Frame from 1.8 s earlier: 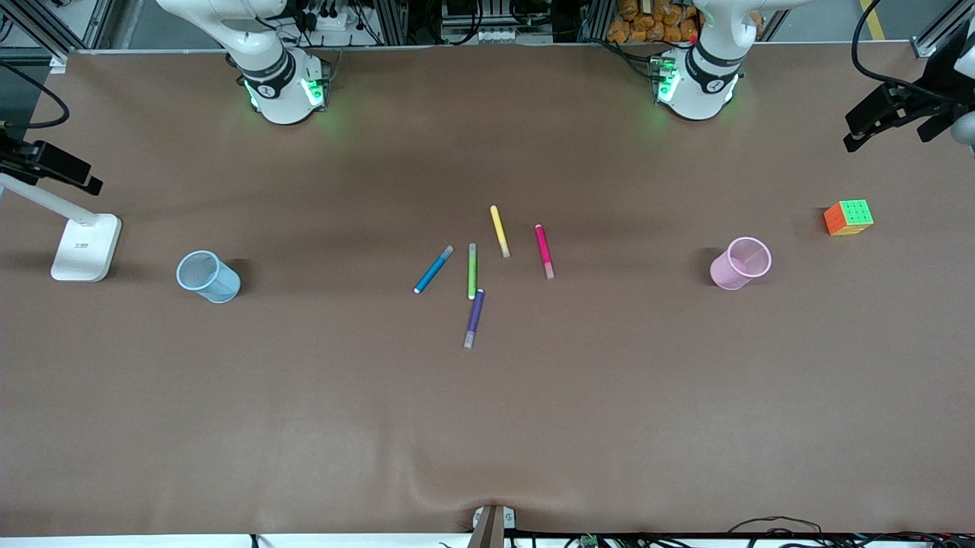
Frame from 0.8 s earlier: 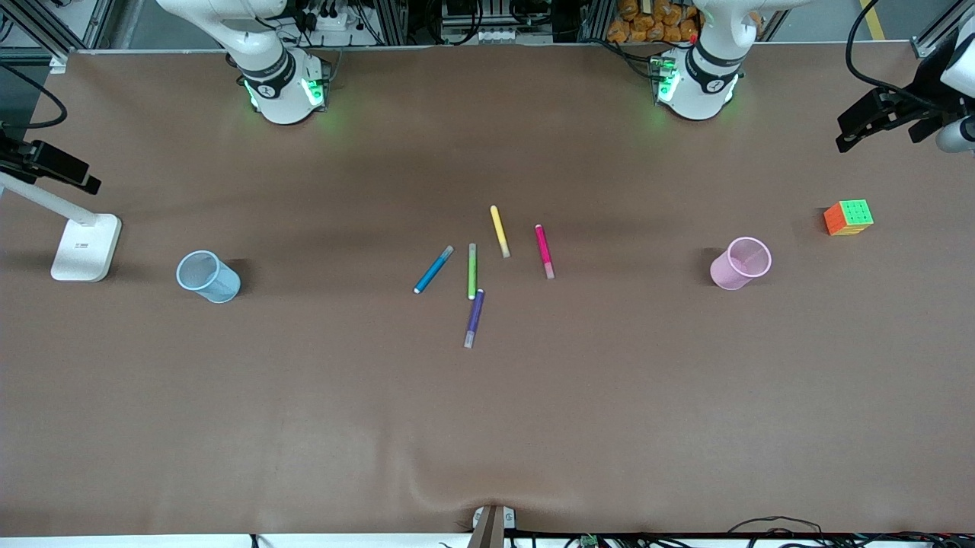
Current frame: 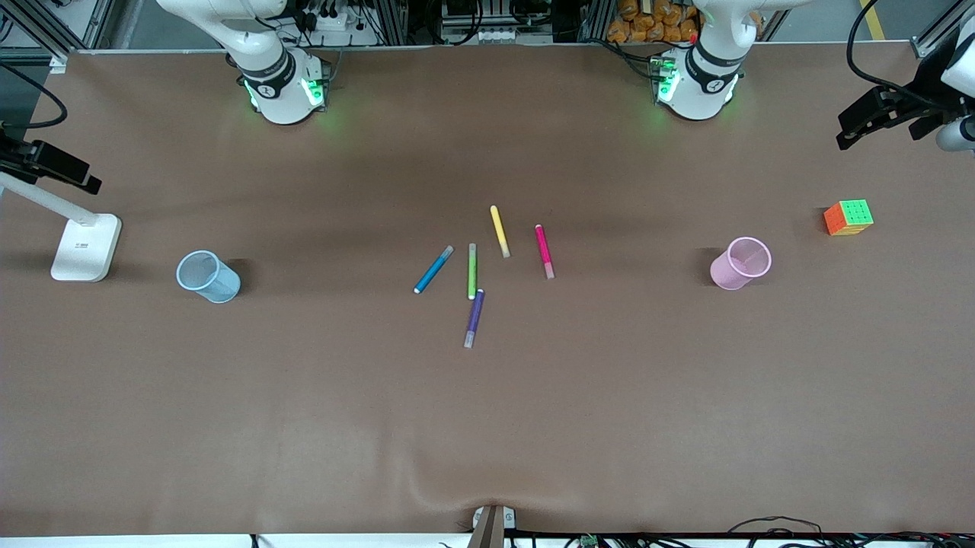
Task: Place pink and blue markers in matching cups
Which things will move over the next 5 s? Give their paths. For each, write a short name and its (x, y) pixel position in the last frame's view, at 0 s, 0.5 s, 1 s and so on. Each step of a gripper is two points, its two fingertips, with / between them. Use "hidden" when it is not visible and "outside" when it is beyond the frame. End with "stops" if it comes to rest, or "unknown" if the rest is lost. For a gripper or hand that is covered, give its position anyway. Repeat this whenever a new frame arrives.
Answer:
robot's left gripper: (845, 147)/(912, 136) (843, 149)/(910, 138) (836, 157)/(902, 146) (817, 157)/(882, 148) (808, 159)/(873, 152) (775, 170)/(836, 164) (721, 193)/(778, 186) (667, 220)/(717, 209) (604, 222)/(650, 208) (575, 224)/(618, 212) (542, 230)/(582, 217)
robot's right gripper: (40, 179)/(97, 188) (45, 181)/(103, 189) (48, 182)/(105, 189) (46, 182)/(102, 189) (57, 189)/(111, 197) (81, 209)/(133, 218) (82, 210)/(135, 218) (84, 211)/(136, 218) (121, 230)/(177, 233) (156, 227)/(208, 240) (156, 229)/(205, 248)

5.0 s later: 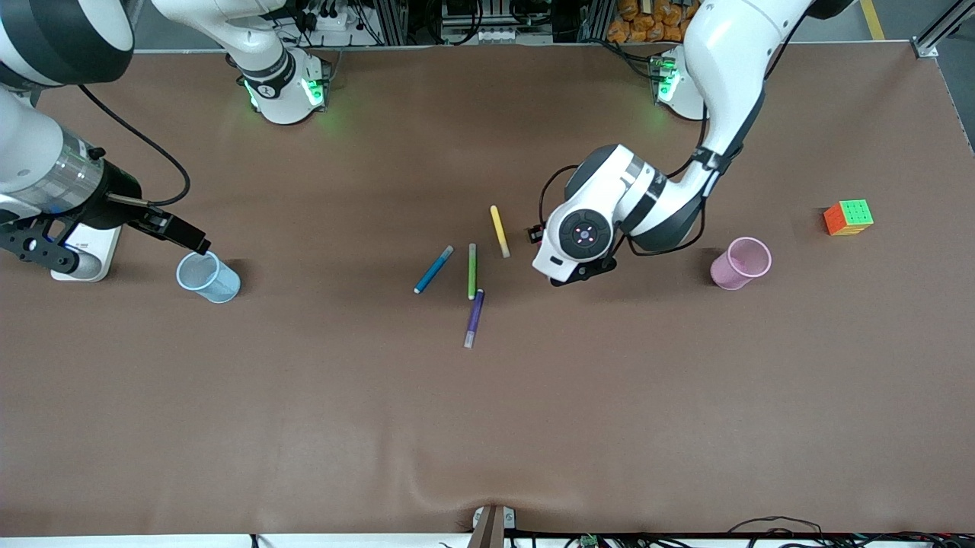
pink marker: hidden (544, 251) (544, 251) (544, 251) (544, 251) (544, 251) (547, 251) (549, 253) (551, 257) (577, 255) (605, 260)
robot's left gripper: (541, 231)/(581, 218) (533, 245)/(570, 232) (536, 250)/(573, 237) (537, 255)/(573, 243) (534, 261)/(568, 247) (532, 262)/(566, 247) (536, 262)/(561, 251) (549, 259)/(557, 255) (548, 265)/(555, 261) (580, 264)/(589, 260) (606, 271)/(615, 266)
robot's right gripper: (156, 229)/(205, 248) (156, 228)/(204, 248) (159, 227)/(208, 247) (175, 225)/(224, 244) (203, 219)/(252, 239) (217, 222)/(265, 241) (227, 225)/(275, 243) (240, 237)/(287, 254) (292, 248)/(337, 260) (328, 255)/(372, 268) (375, 249)/(416, 264)

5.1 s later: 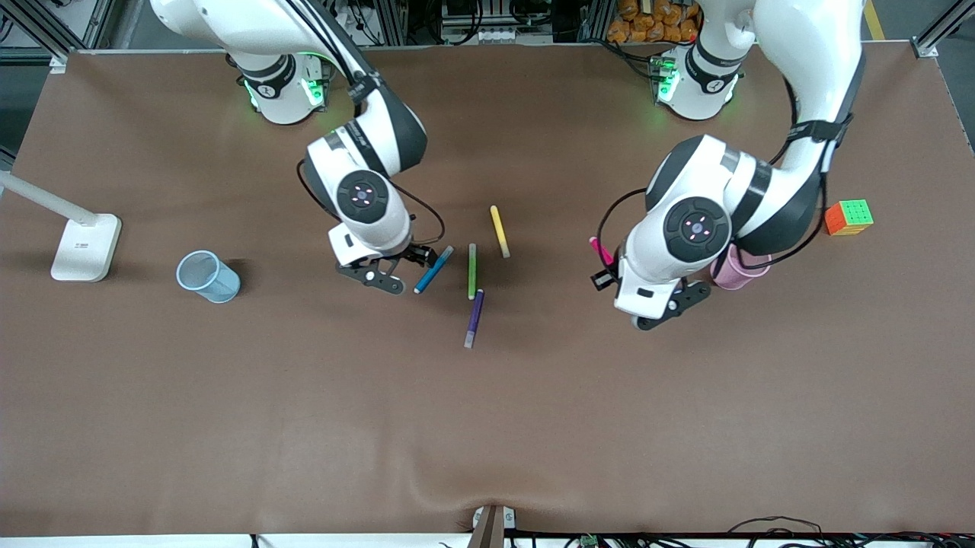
pink marker: (611, 262) (655, 268) (702, 273) hidden hidden hidden hidden hidden hidden hidden (769, 263)
blue marker: (433, 269) (433, 269) (433, 269) (433, 269) (434, 269) (431, 271) (388, 266) hidden (236, 276) (199, 267) (190, 259)
robot's left gripper: (614, 275)/(623, 270) (652, 285)/(663, 281) (700, 290)/(712, 287) (740, 293)/(753, 290) (791, 275)/(806, 273) (843, 270)/(860, 269) (872, 268)/(889, 268) (846, 261)/(862, 260) (811, 262)/(825, 262) (786, 258)/(799, 256) (775, 265)/(787, 262)
robot's right gripper: (381, 247)/(421, 262) (408, 247)/(444, 261) (426, 249)/(452, 260) (428, 251)/(452, 261) (435, 254)/(445, 259) (434, 256)/(440, 259) (392, 248)/(398, 253) (313, 255)/(320, 259) (246, 259)/(253, 264) (189, 248)/(196, 253) (193, 243)/(198, 247)

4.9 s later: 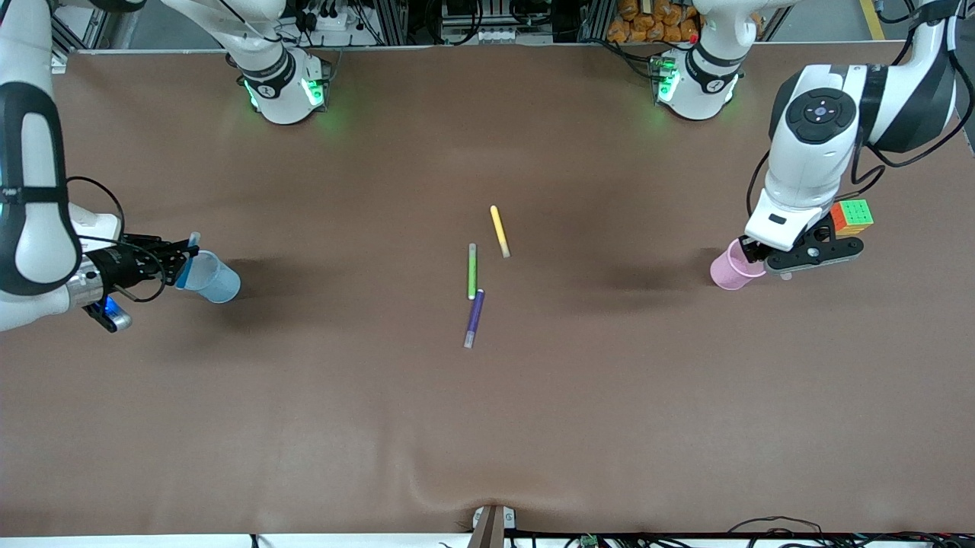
pink marker: (766, 260) (780, 272) (771, 272) (762, 271) (756, 268) (750, 265) stops
blue marker: (187, 260) (201, 256) (202, 254) (208, 264) stops
robot's left gripper: (772, 264)/(784, 261) (784, 277)/(795, 273) (773, 277)/(783, 273) (768, 279)/(777, 275) (759, 282)/(778, 273) (753, 289)/(793, 269) (745, 303)/(786, 283) (746, 302)/(788, 280) (759, 282)/(806, 259) (759, 262)/(811, 240) (753, 244)/(806, 222)
robot's right gripper: (190, 244)/(196, 248) (202, 239)/(207, 243) (201, 236)/(206, 240) (204, 240)/(214, 246) (187, 238)/(215, 258) (164, 251)/(195, 269) (138, 264)/(180, 277) (74, 240)/(128, 244) (57, 215)/(114, 215) (72, 196)/(134, 194) (40, 193)/(107, 188)

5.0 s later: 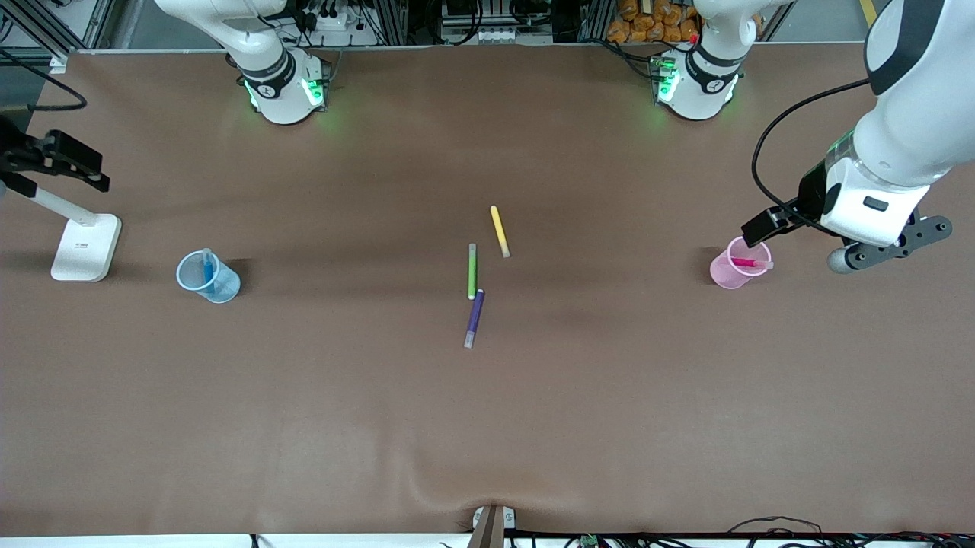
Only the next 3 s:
robot's left gripper: (753, 243)/(806, 222) (749, 235)/(804, 217) (790, 220)/(855, 213) (827, 198)/(898, 192) (836, 190)/(903, 181) (831, 171)/(897, 163) (835, 171)/(901, 163)

